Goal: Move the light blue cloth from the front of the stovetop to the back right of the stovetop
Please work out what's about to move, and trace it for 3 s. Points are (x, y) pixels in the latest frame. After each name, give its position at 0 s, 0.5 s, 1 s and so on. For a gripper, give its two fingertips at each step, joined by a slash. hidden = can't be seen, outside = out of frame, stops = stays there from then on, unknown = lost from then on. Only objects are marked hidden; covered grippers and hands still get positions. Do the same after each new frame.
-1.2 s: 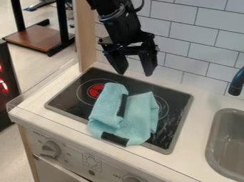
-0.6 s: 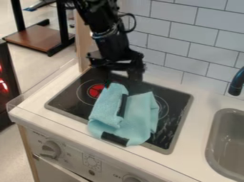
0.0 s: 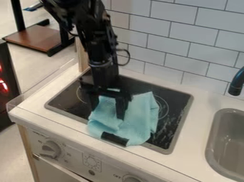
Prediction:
light blue cloth: (124, 116) (125, 116) (131, 105) (134, 97) (137, 93) (140, 91) (138, 90)
black robot gripper: (94, 113)/(120, 120) (99, 120)/(125, 125) (107, 108)/(133, 112) (111, 100)/(136, 104) (115, 92)/(139, 96) (120, 77)/(145, 80) (120, 64)/(147, 63)

